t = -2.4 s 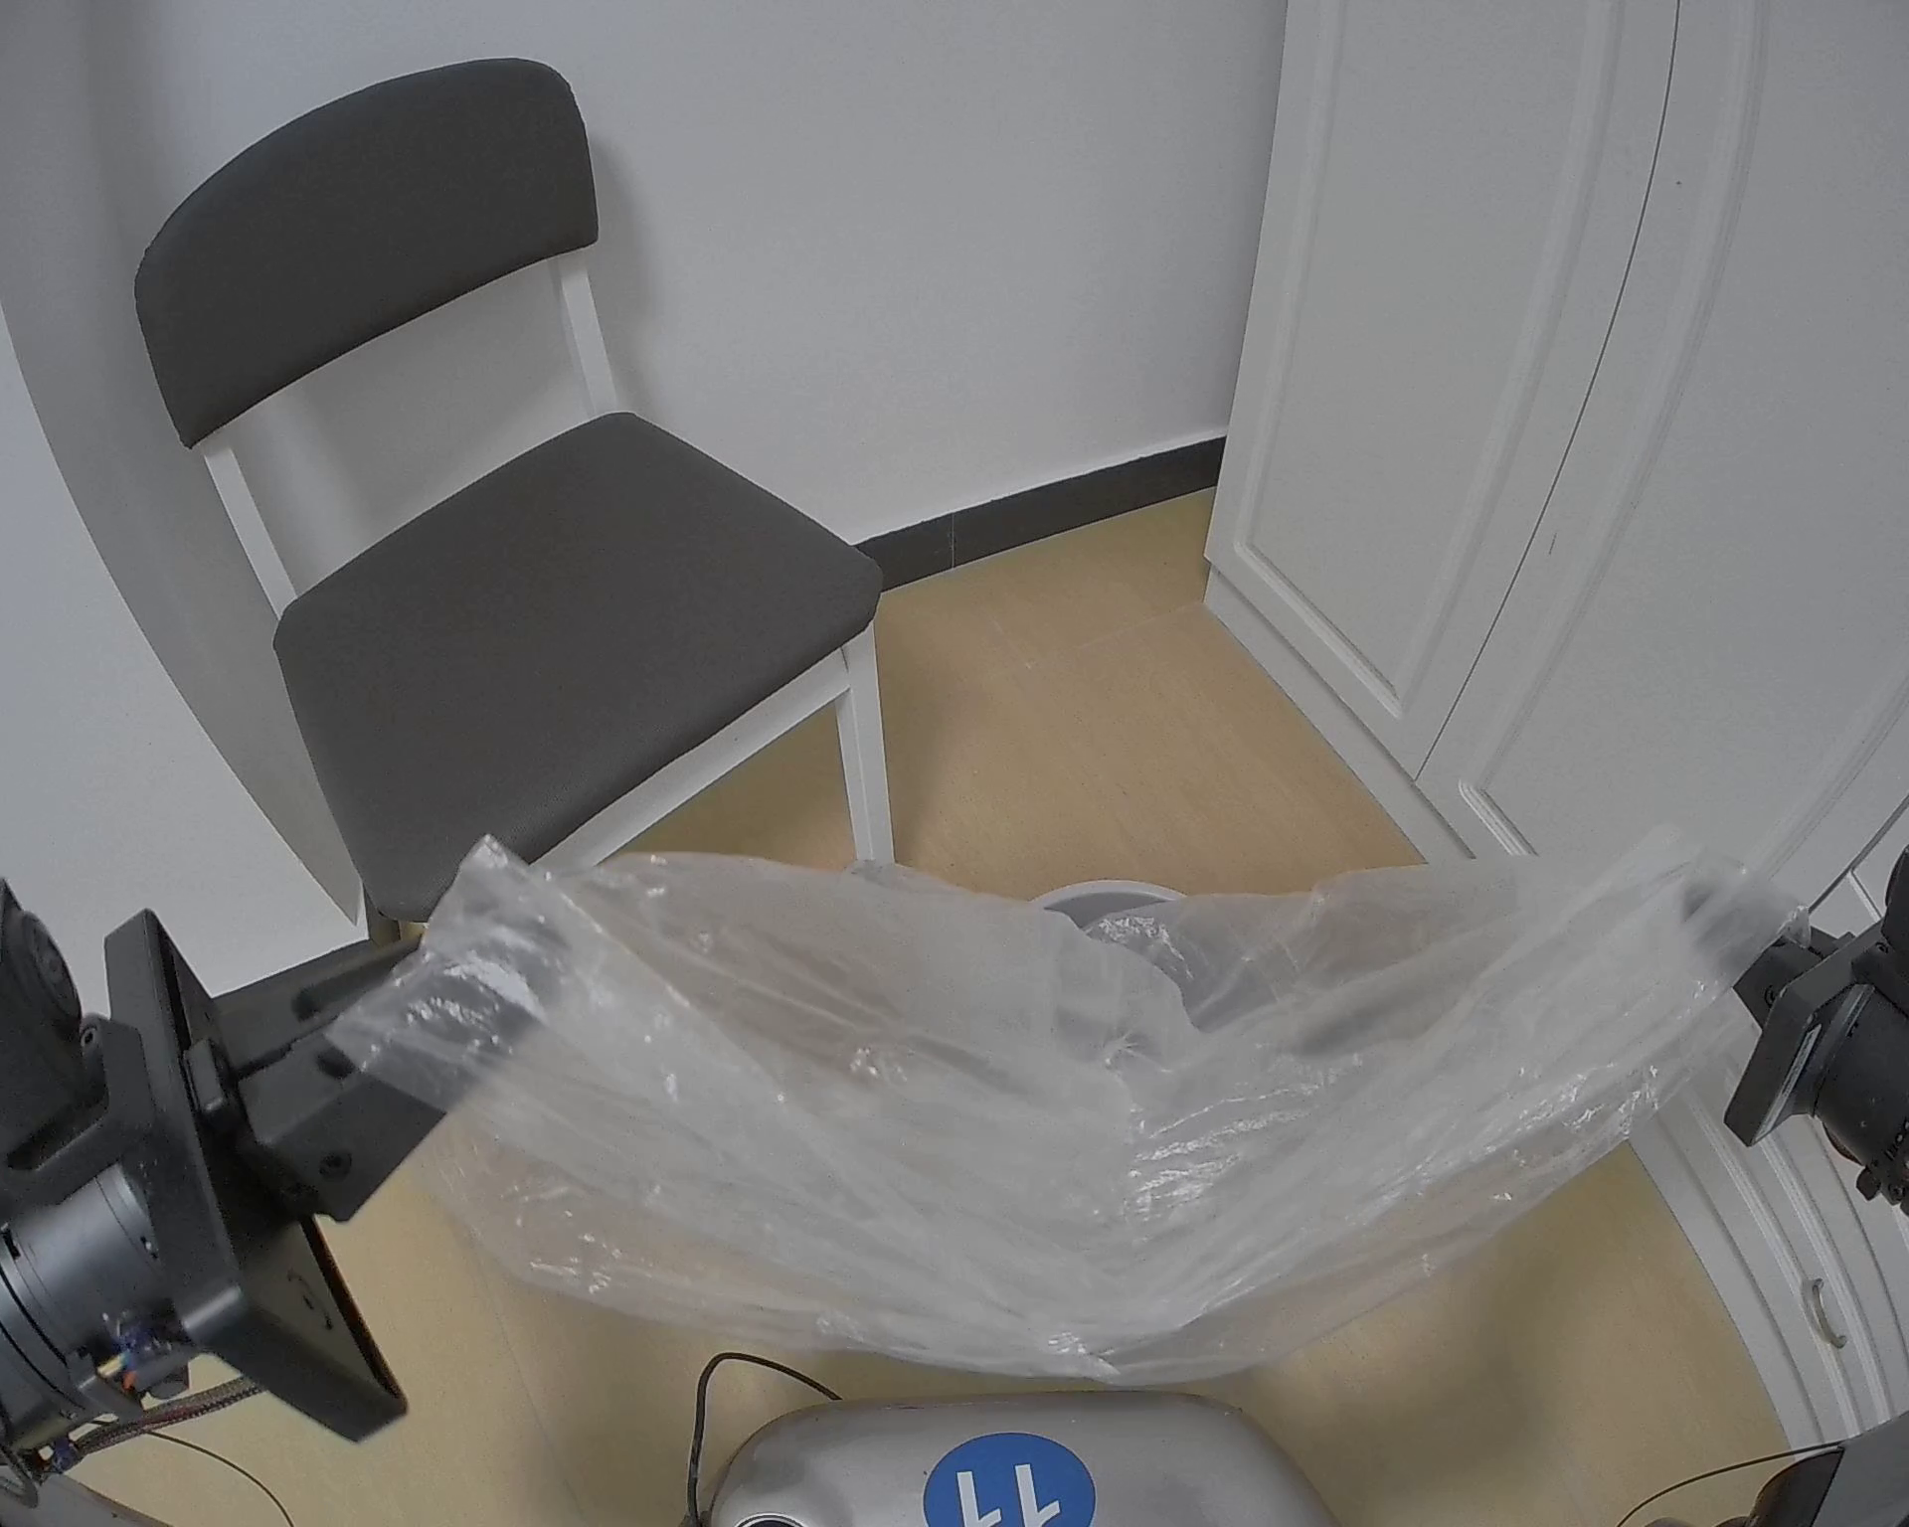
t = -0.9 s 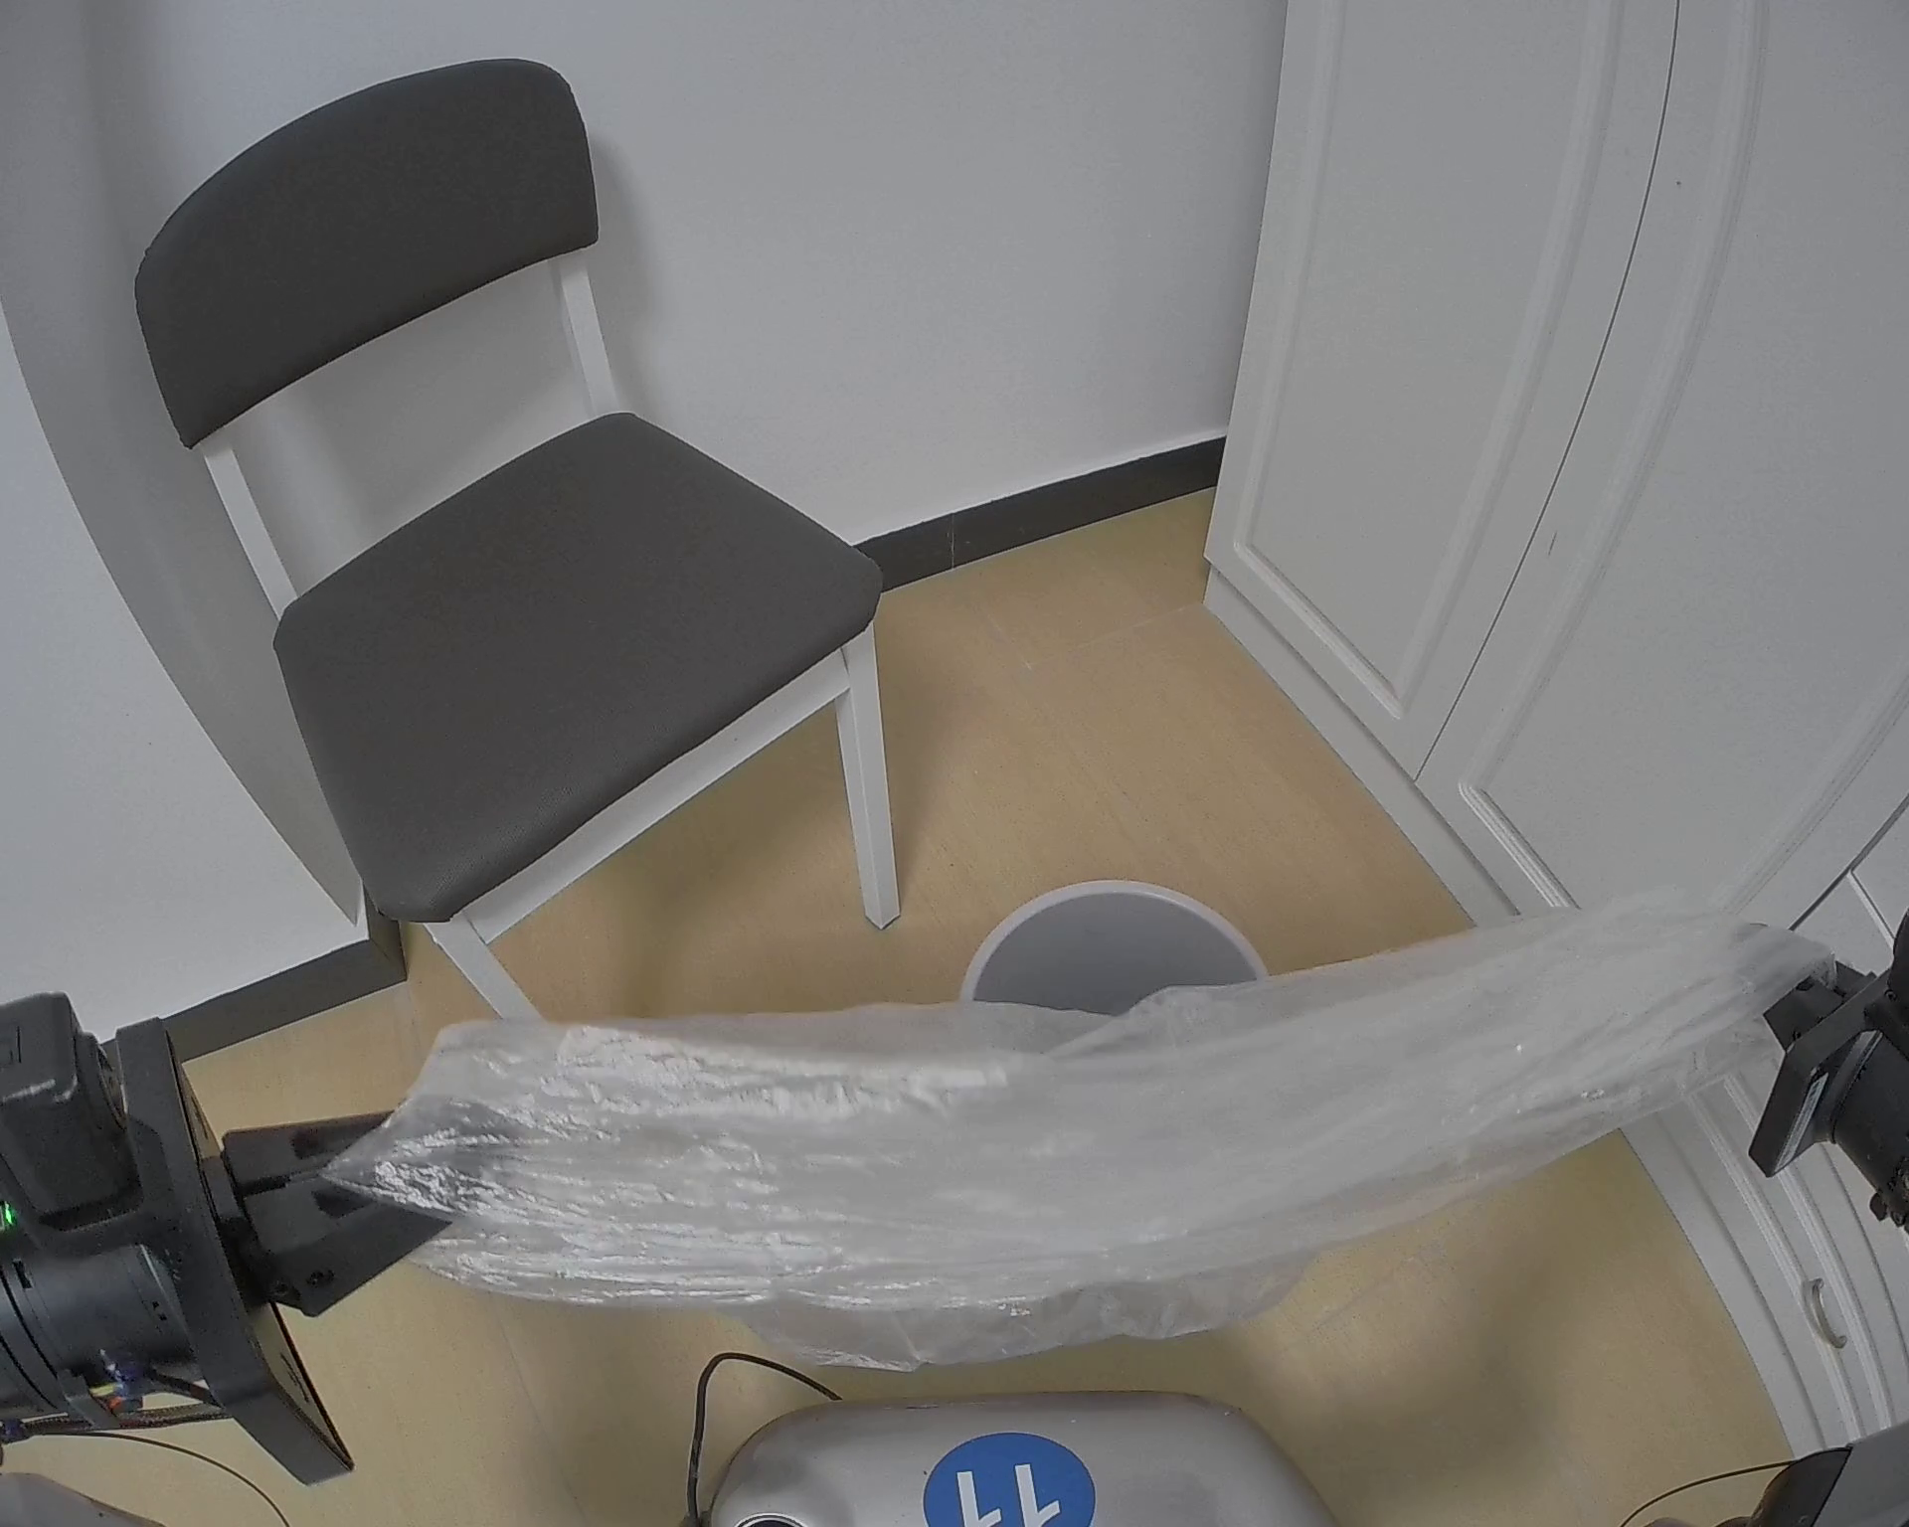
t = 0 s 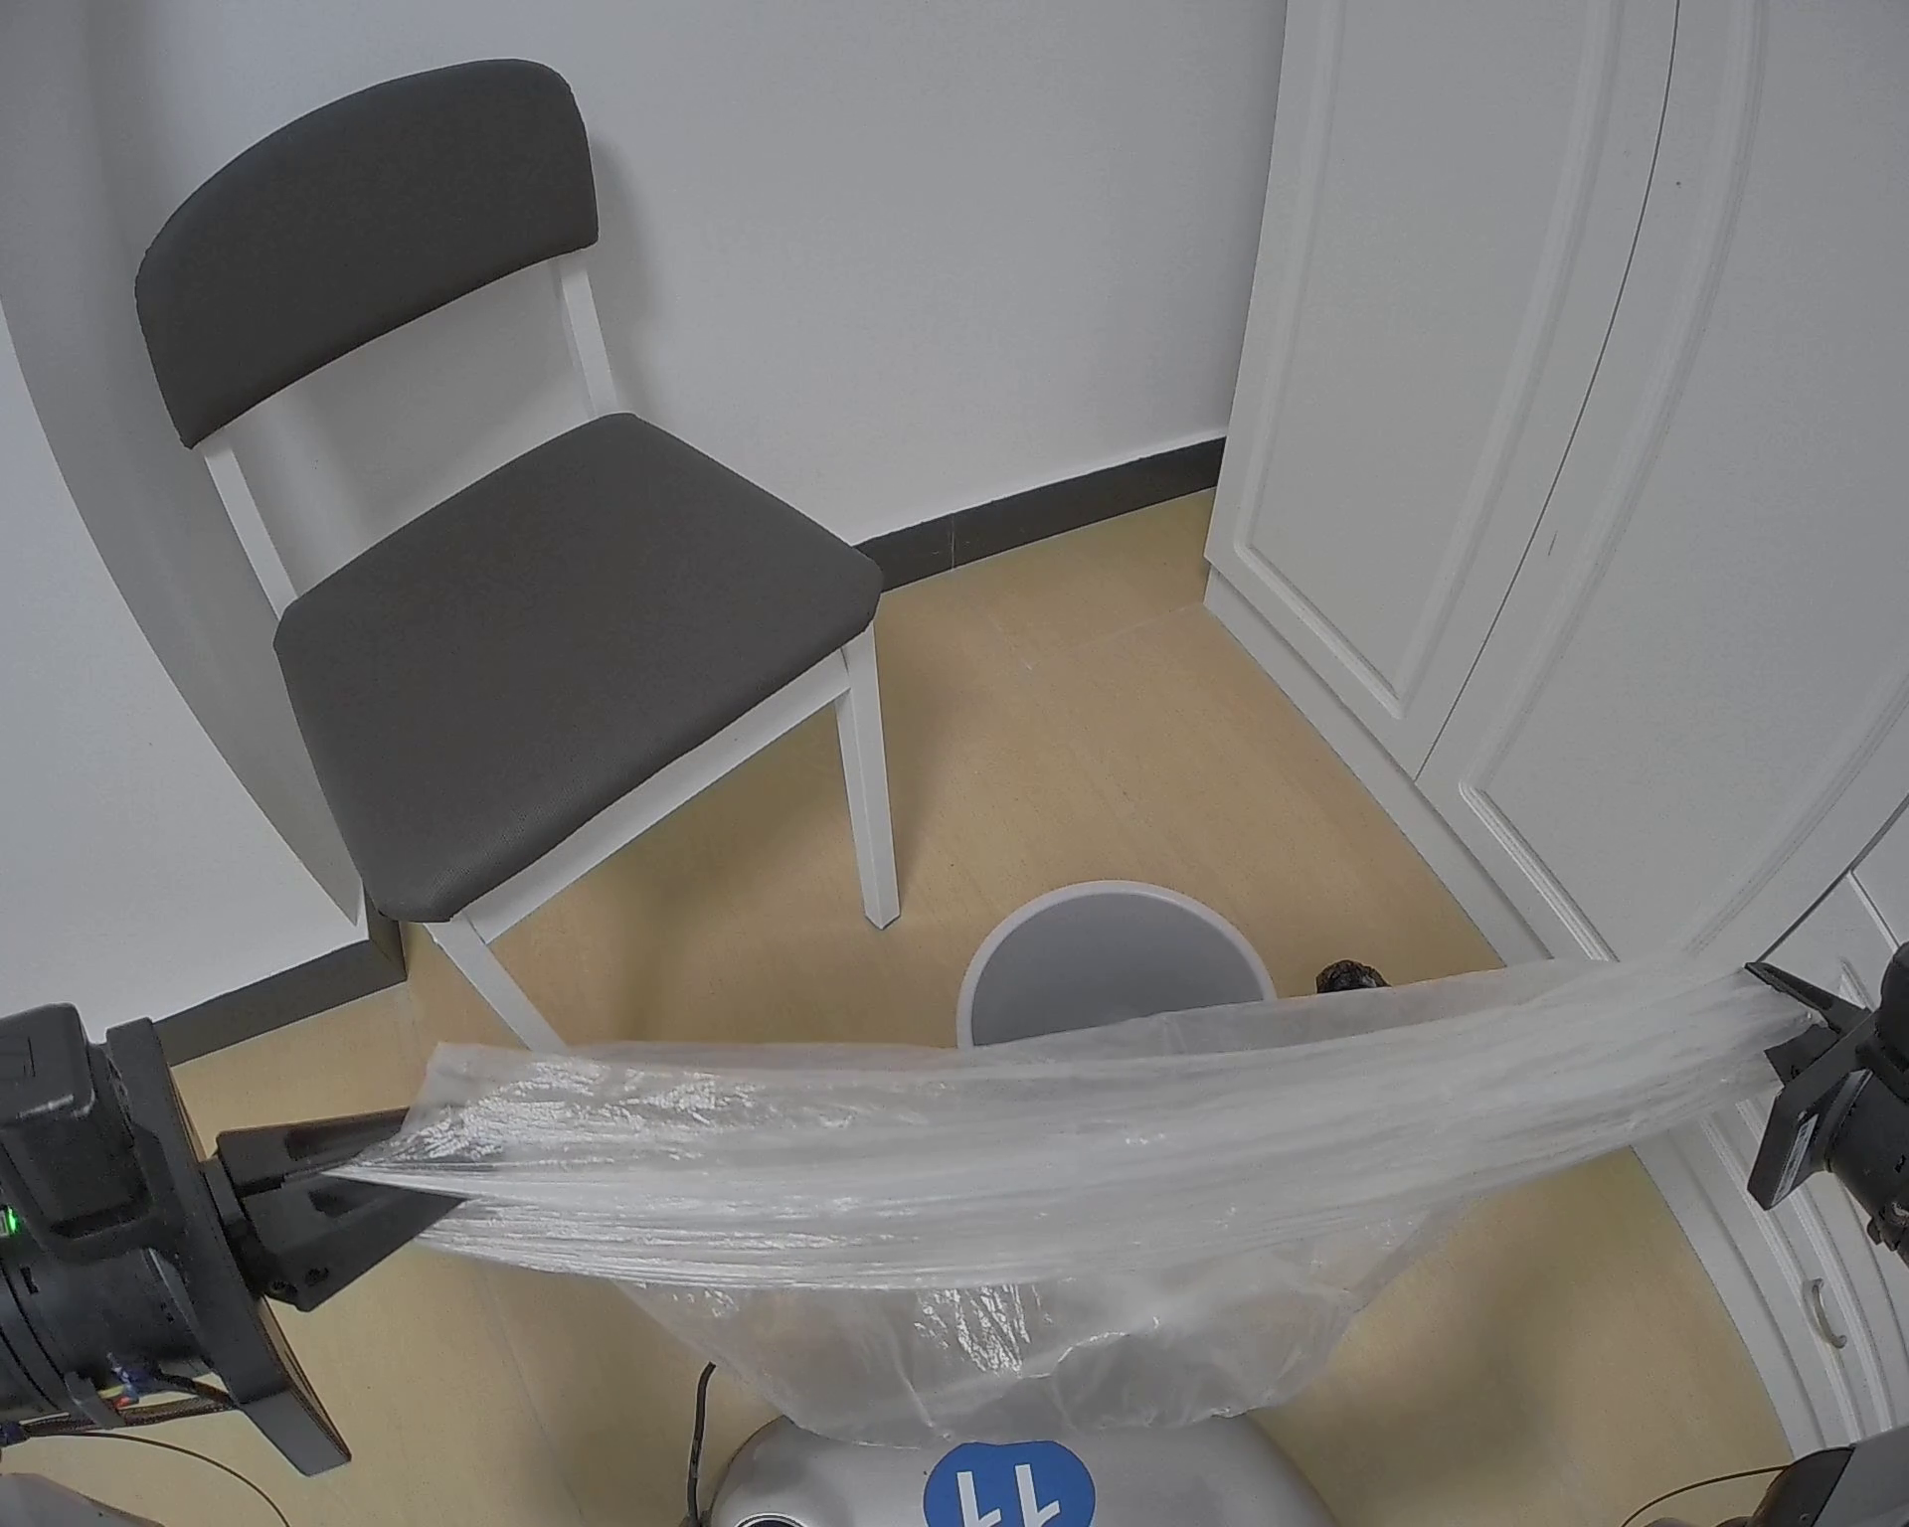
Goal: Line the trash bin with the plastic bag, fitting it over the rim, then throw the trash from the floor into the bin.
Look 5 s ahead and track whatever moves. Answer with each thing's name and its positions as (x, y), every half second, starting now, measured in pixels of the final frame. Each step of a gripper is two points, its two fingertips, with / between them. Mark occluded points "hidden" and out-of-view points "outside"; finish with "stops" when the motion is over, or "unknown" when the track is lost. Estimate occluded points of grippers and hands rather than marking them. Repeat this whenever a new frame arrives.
clear plastic bag: (1074, 1187) (1089, 1194) (1104, 1222) (1125, 1237) (1180, 1220) (1235, 1203) (1261, 1152) (1242, 1048) (1224, 945) (1219, 897) (1222, 885)
robot's left gripper: (475, 1120)/(485, 1134) (514, 1167)/(524, 1182) (579, 1270)/(589, 1288) (781, 1313)/(793, 1332) (1033, 1399)/(1046, 1419) (1336, 1163)/(1350, 1175) (1155, 919)/(1167, 925) (863, 928)/(874, 935) (779, 914)/(789, 920) (739, 879)/(747, 885) (770, 877)/(778, 882)
robot's right gripper: (1750, 976)/(1757, 971) (1732, 977)/(1739, 971) (1710, 1004)/(1717, 998) (1671, 1035)/(1678, 1027) (1553, 1003)/(1559, 996) (1448, 908)/(1455, 905) (1522, 844)/(1528, 842) (1622, 786)/(1628, 785) (1678, 738)/(1684, 738) (1697, 720)/(1703, 721) (1670, 727)/(1677, 729)

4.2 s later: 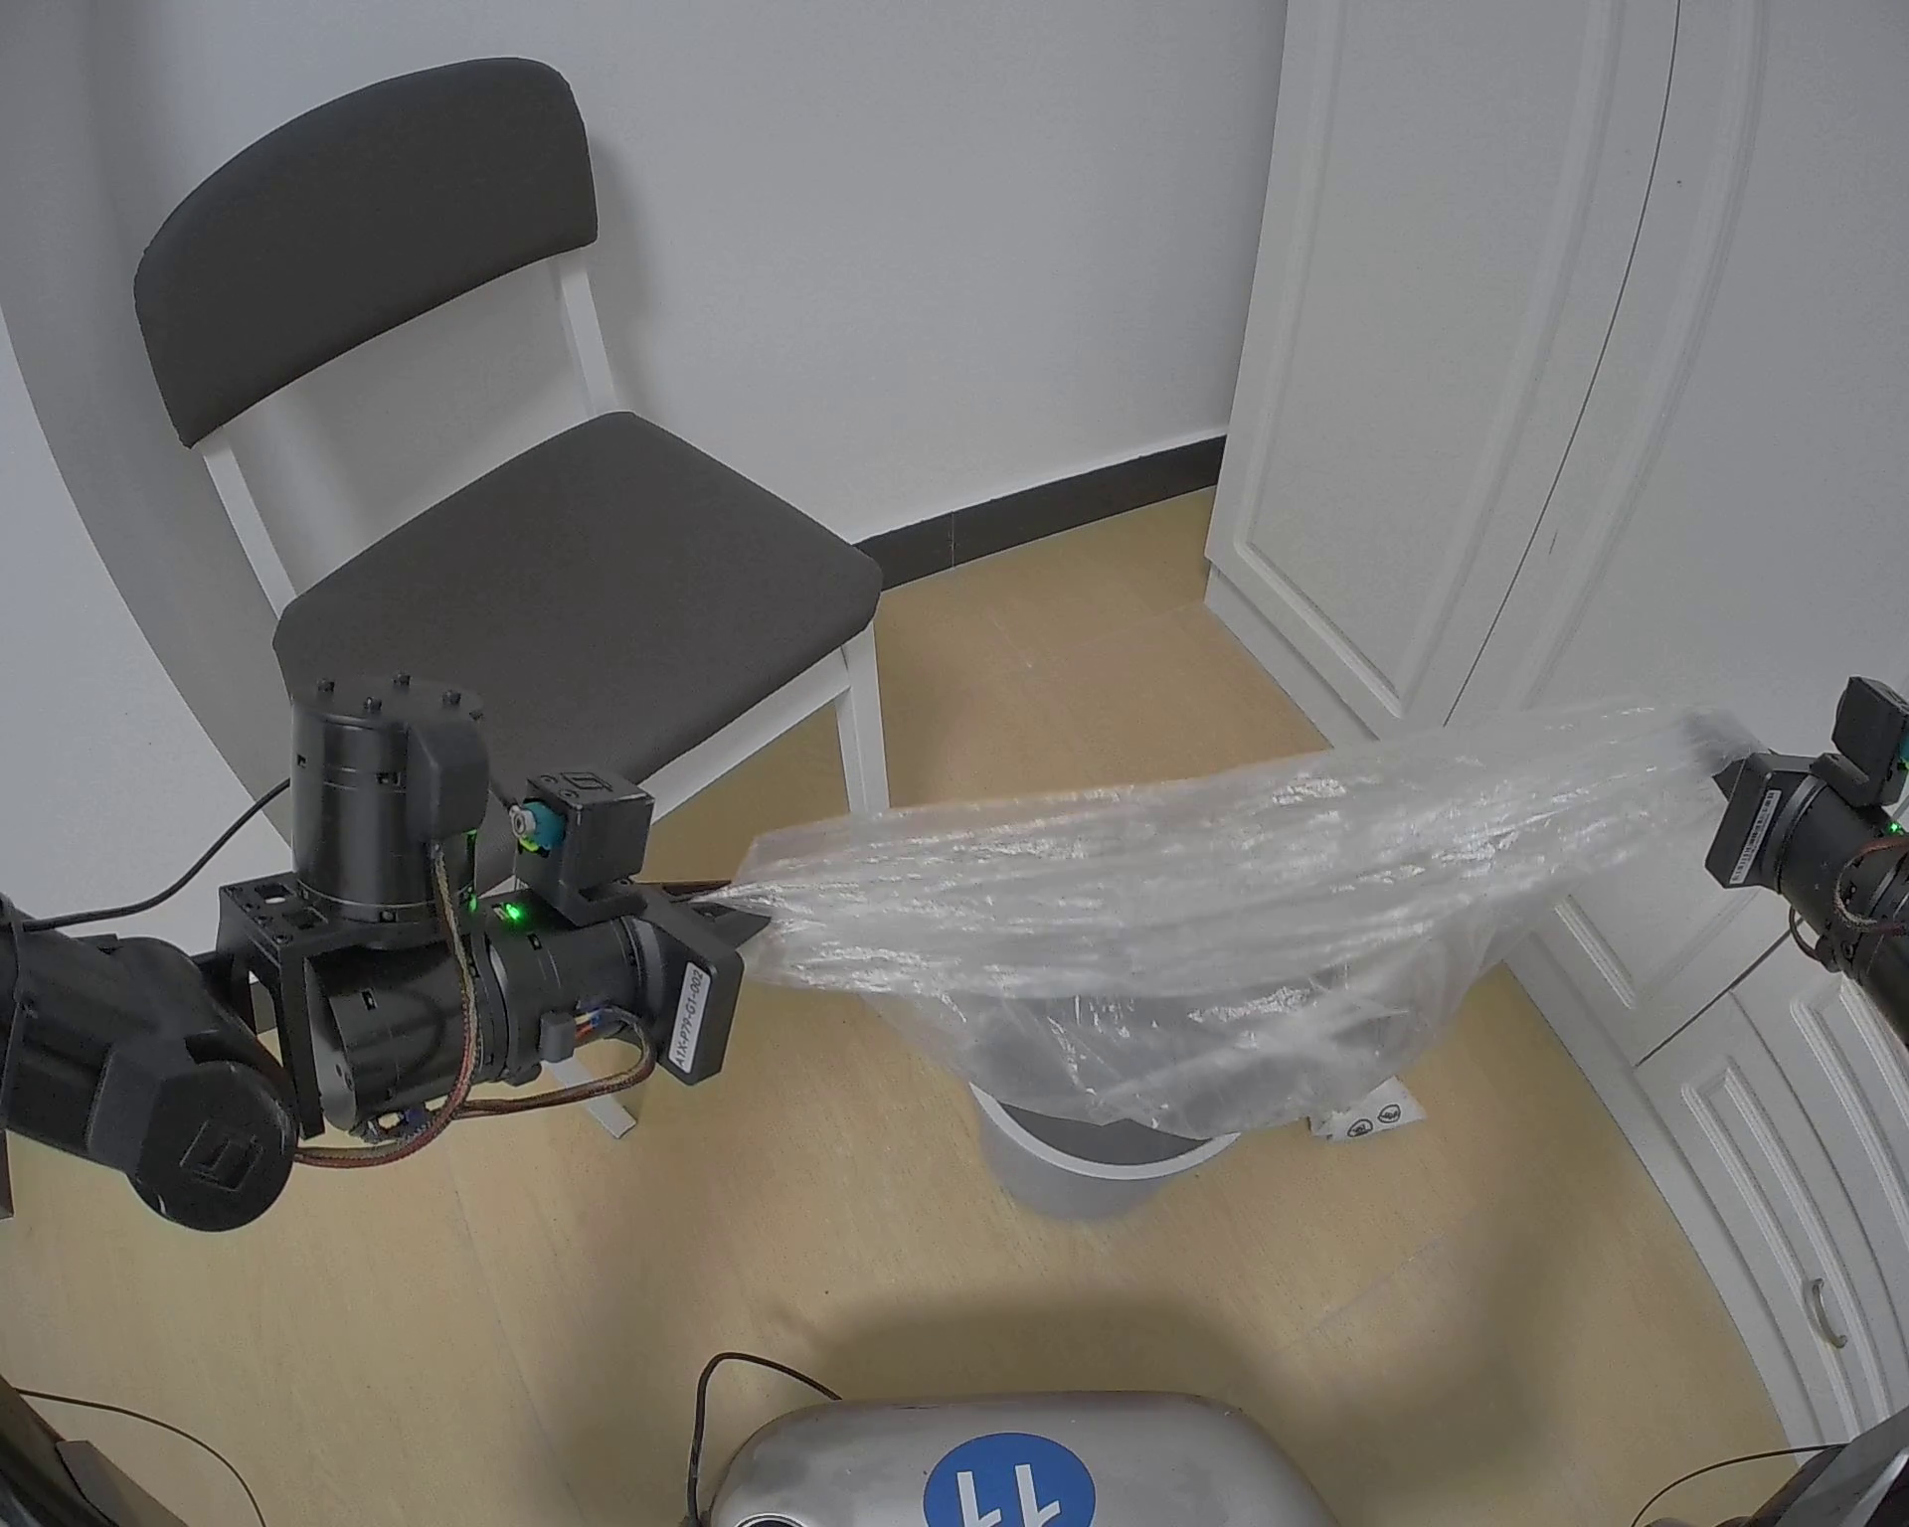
clear plastic bag: (1217, 904) (1220, 892) (1223, 880) (1202, 886) (1163, 990) (1167, 986) (1173, 1007) (1181, 1065) (1178, 1047) (1175, 1035) (1178, 1015)
robot's left gripper: (757, 897)/(766, 902) (735, 873)/(744, 878) (789, 859)/(798, 863) (825, 855)/(834, 859) (894, 934)/(903, 938) (923, 907)/(932, 911) (935, 932)/(944, 935) (857, 1058)/(864, 1062) (820, 1039)/(827, 1044) (841, 981)/(849, 986) (1020, 915)/(1028, 919)
robot's right gripper: (1692, 724)/(1698, 725) (1691, 724)/(1696, 725) (1655, 688)/(1660, 690) (1558, 661)/(1564, 664) (1459, 812)/(1465, 813) (1428, 849)/(1434, 851) (1454, 837)/(1460, 839) (1508, 1006)/(1513, 1004) (1533, 1073)/(1539, 1070) (1519, 1065)/(1524, 1062) (1343, 928)/(1349, 925)

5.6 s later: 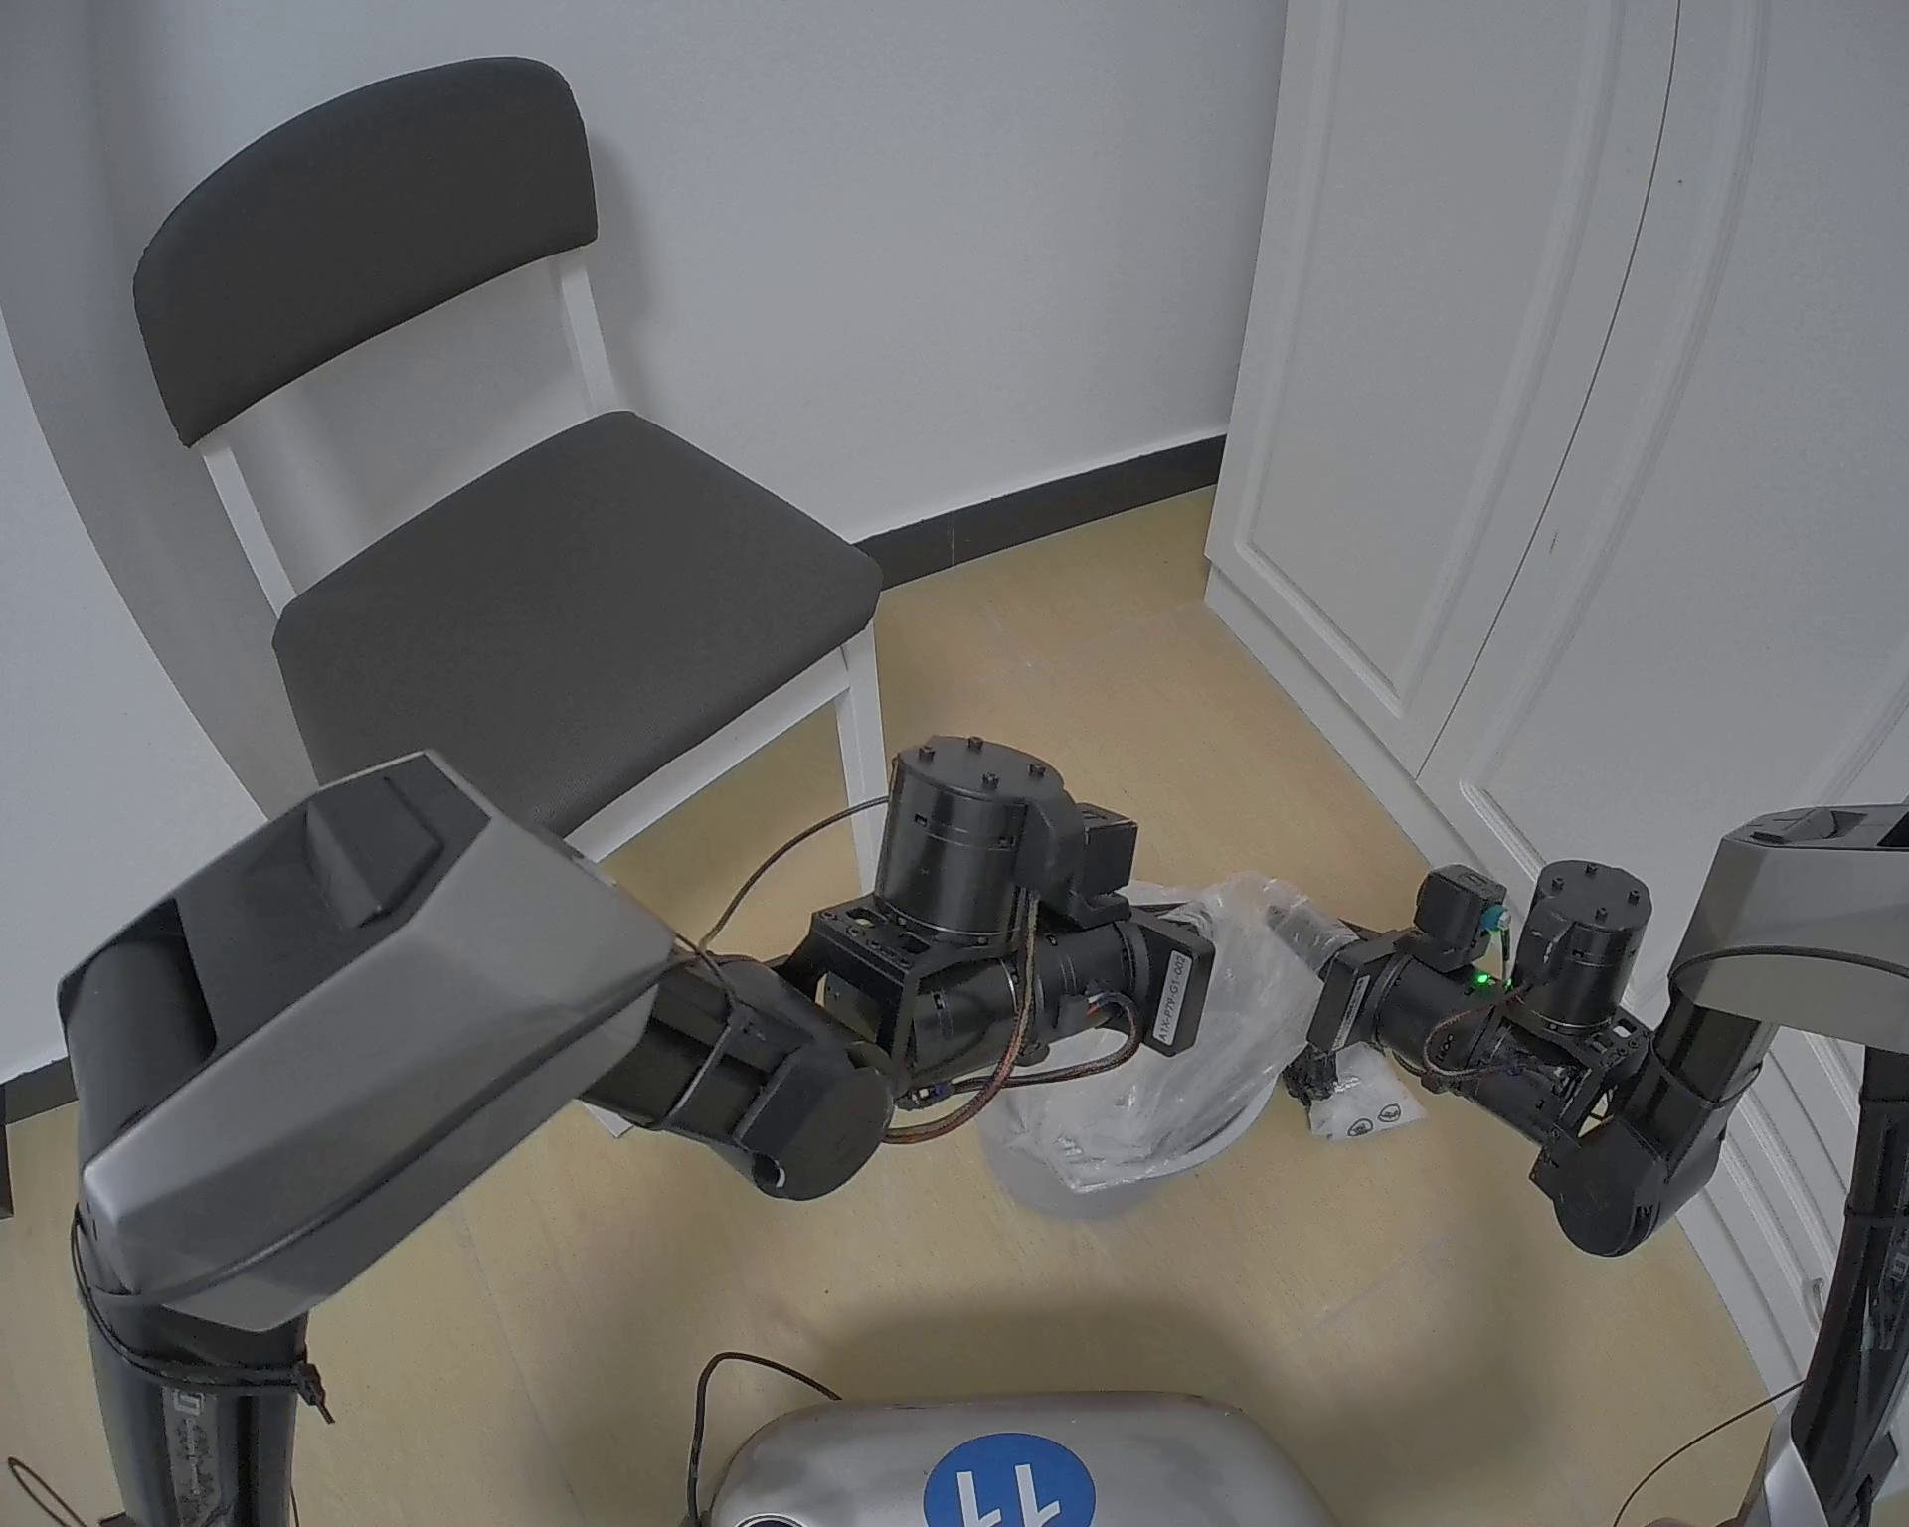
clear plastic bag: (1172, 1032) (1205, 1020) (1187, 1026) (1169, 1032) (1139, 1026) (1098, 1011) (1065, 990) (1074, 999) (1127, 1005) (1151, 1032) (1134, 1032)
robot's left gripper: (1200, 916)/(1208, 919) (1227, 897)/(1235, 900) (1161, 874)/(1168, 875) (1137, 922)/(1143, 922) (1035, 901)/(1041, 900) (982, 891)/(989, 890) (963, 820)/(970, 819) (969, 834)/(977, 833) (964, 868)/(971, 867) (888, 932)/(896, 931) (834, 984)/(841, 985)
robot's right gripper: (1275, 914)/(1280, 913) (1312, 918)/(1317, 917) (1294, 937)/(1299, 936) (1265, 947)/(1270, 946) (1225, 943)/(1231, 943) (1178, 901)/(1183, 902) (1150, 914)/(1154, 916) (1186, 914)/(1190, 916) (1310, 911)/(1315, 913) (1392, 950)/(1397, 952) (1430, 1012)/(1435, 1012)

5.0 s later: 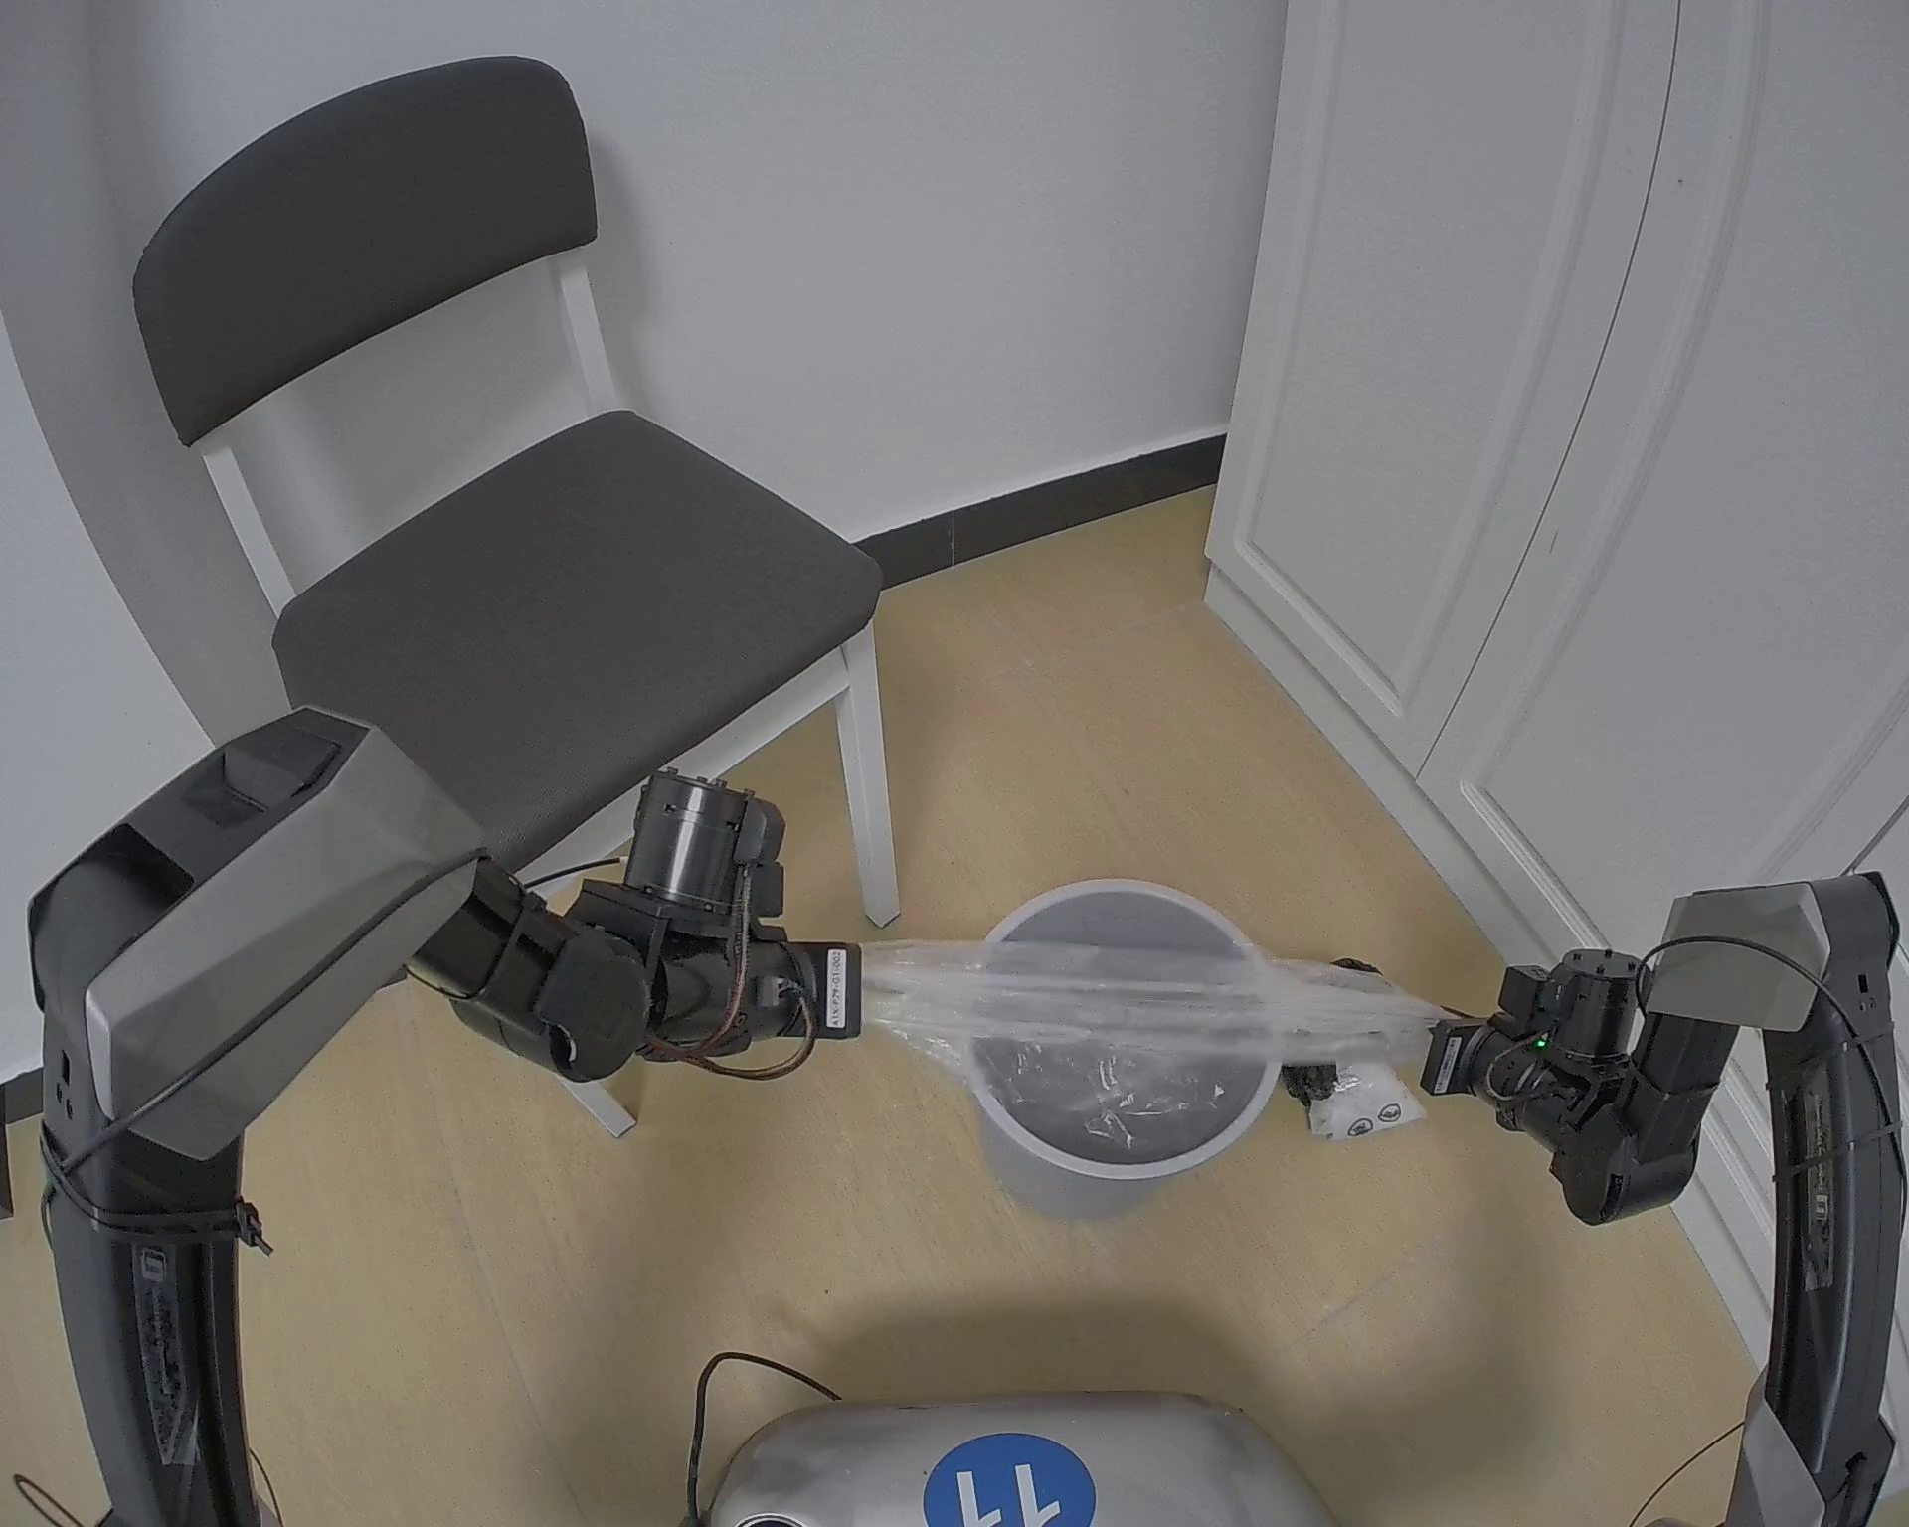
clear plastic bag: (1134, 1032) (1147, 1048) (1185, 1053) (1210, 1054) (1191, 1055) (1169, 1074) (1172, 1087) (1172, 1098) (1172, 1110) (1169, 1115) (1154, 1118)
robot's left gripper: (834, 984)/(841, 985) (832, 1034)/(840, 1035) (940, 1003)/(948, 1004) (969, 1022)/(976, 1022) (875, 1065)/(883, 1065) (840, 1135)/(847, 1137) (855, 1116)/(862, 1120) (873, 1132)/(879, 1136) (899, 1127)/(905, 1132) (873, 1140)/(879, 1145) (878, 1134)/(884, 1139)
robot's right gripper: (1430, 1012)/(1435, 1012) (1441, 1051)/(1447, 1050) (1454, 1024)/(1458, 1023) (1477, 993)/(1482, 992) (1484, 1026)/(1489, 1026) (1480, 1096)/(1484, 1094) (1470, 1112)/(1475, 1109) (1445, 1130)/(1450, 1126) (1440, 1133)/(1446, 1129) (1437, 1152)/(1443, 1148) (1380, 1204)/(1457, 1134)

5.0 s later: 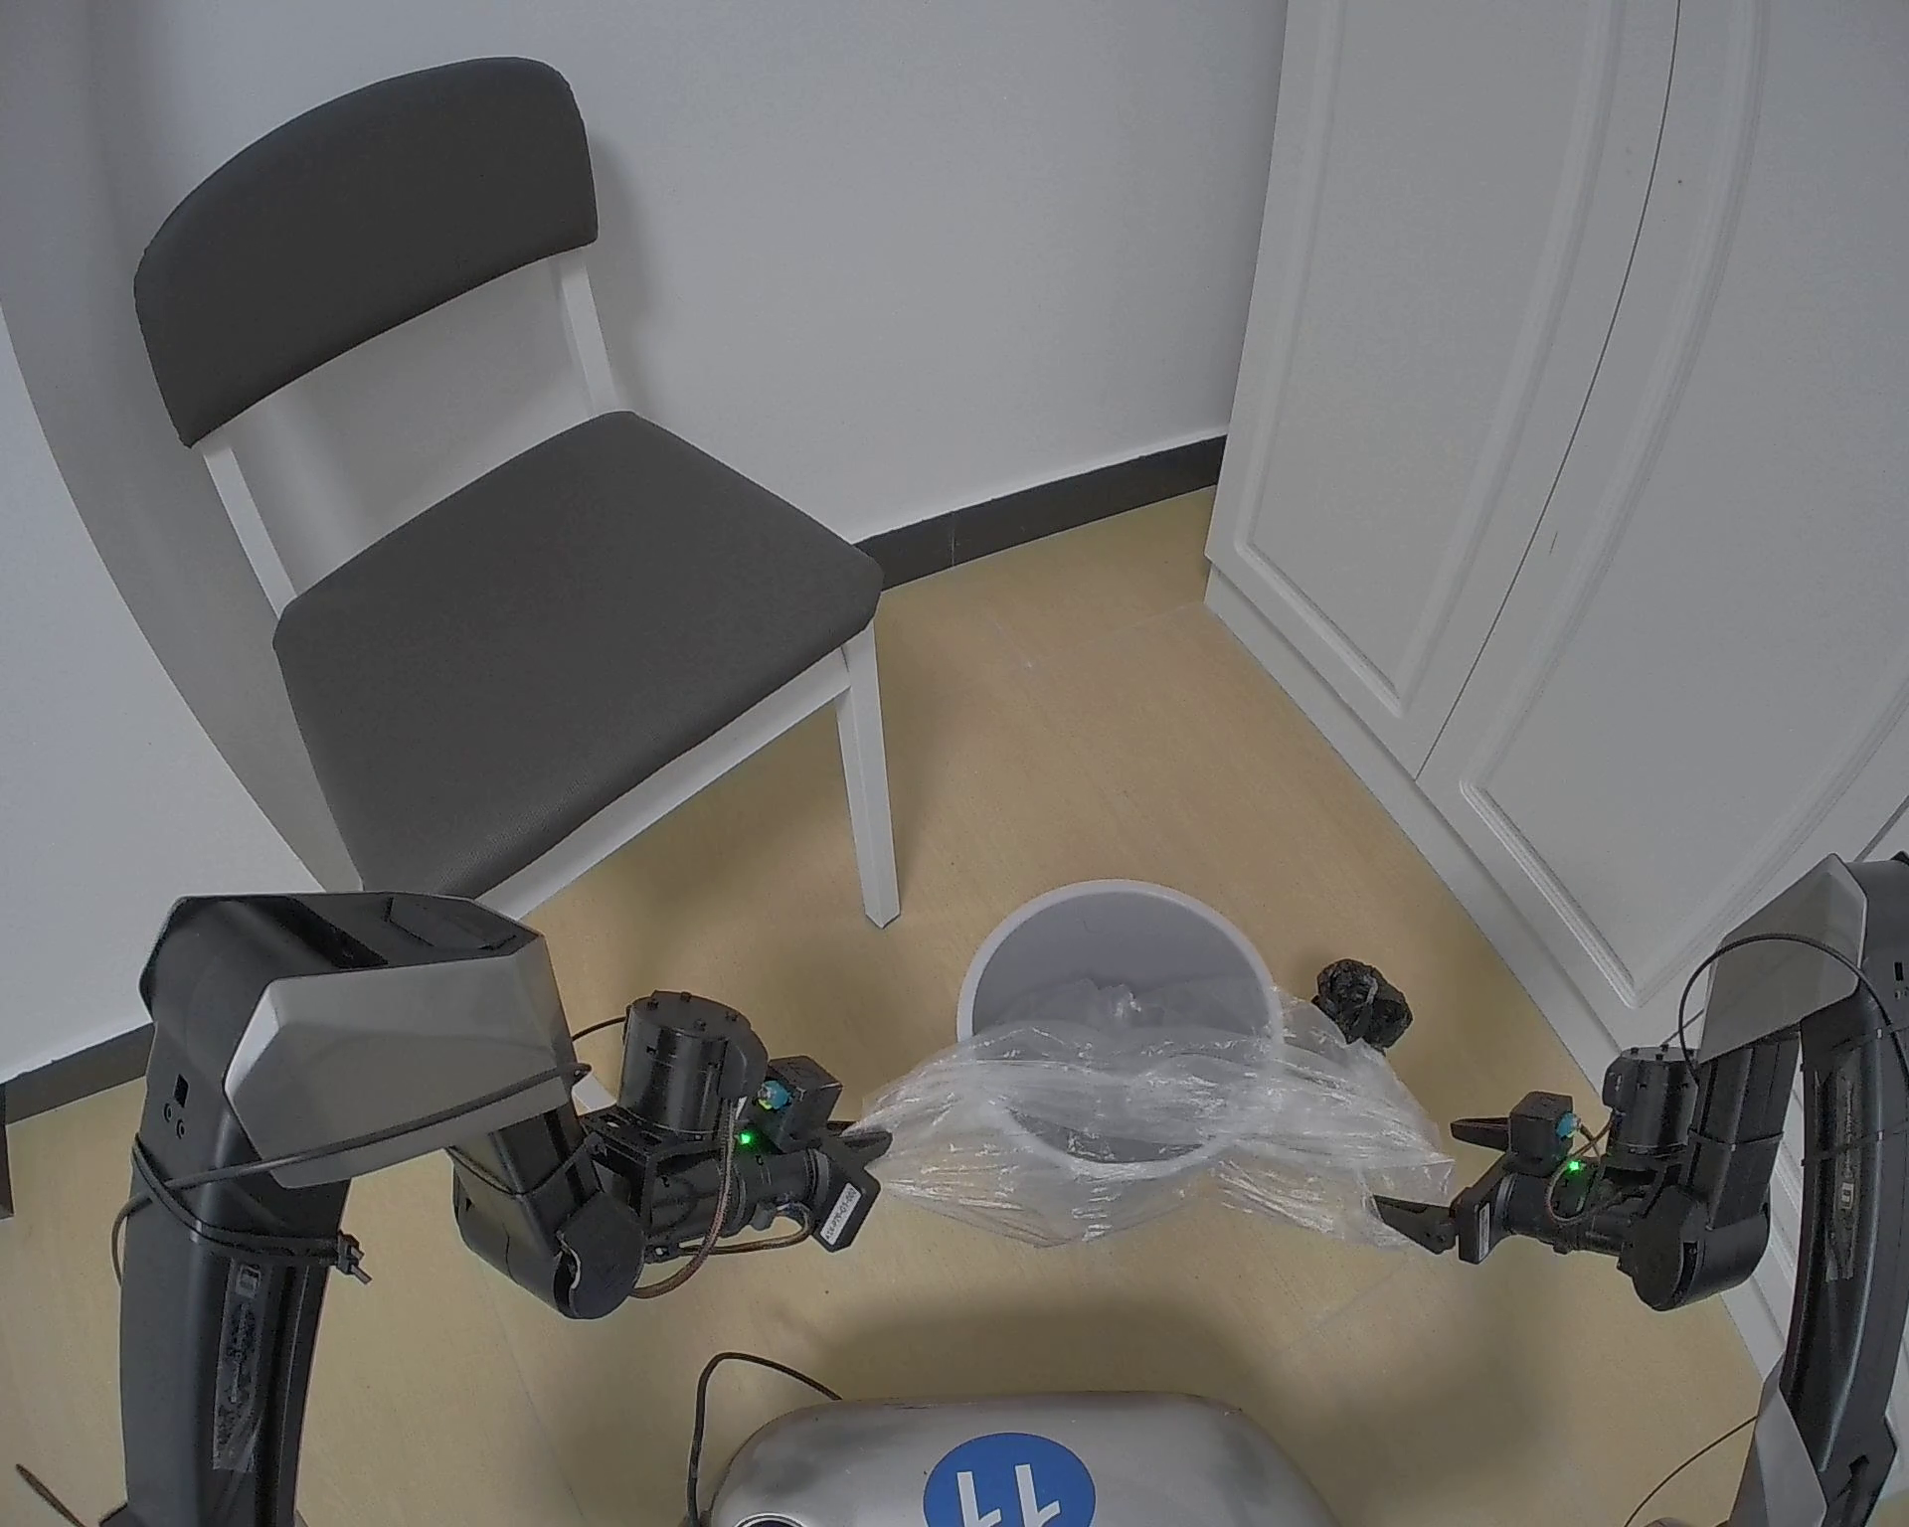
clear plastic bag: (1154, 1118) (1167, 1123) (1169, 1124) (1169, 1124) (1169, 1124) (1169, 1124) (1169, 1124) (1166, 1124) (1166, 1124) (1163, 1091) (1161, 1020)
robot's left gripper: (878, 1134)/(884, 1139) (880, 1127)/(886, 1132) (872, 1124)/(877, 1128) (874, 1120)/(880, 1124) (876, 1112)/(882, 1117) (863, 1105)/(887, 1122) (816, 1071)/(925, 1149) (814, 1064)/(925, 1144) (815, 1061)/(926, 1142) (817, 1038)/(929, 1117) (822, 1027)/(935, 1105)
robot's right gripper: (1380, 1204)/(1457, 1134) (1439, 1206)/(1473, 1151) (1503, 1182)/(1526, 1138) (1490, 1088)/(1525, 1055) (1345, 966)/(1458, 913) (1259, 1017)/(1365, 901) (1216, 1085)/(1309, 965) (1215, 1122)/(1302, 1002) (1233, 1098)/(1271, 1046) (1230, 954)/(1236, 949) (1221, 828)/(1227, 825)

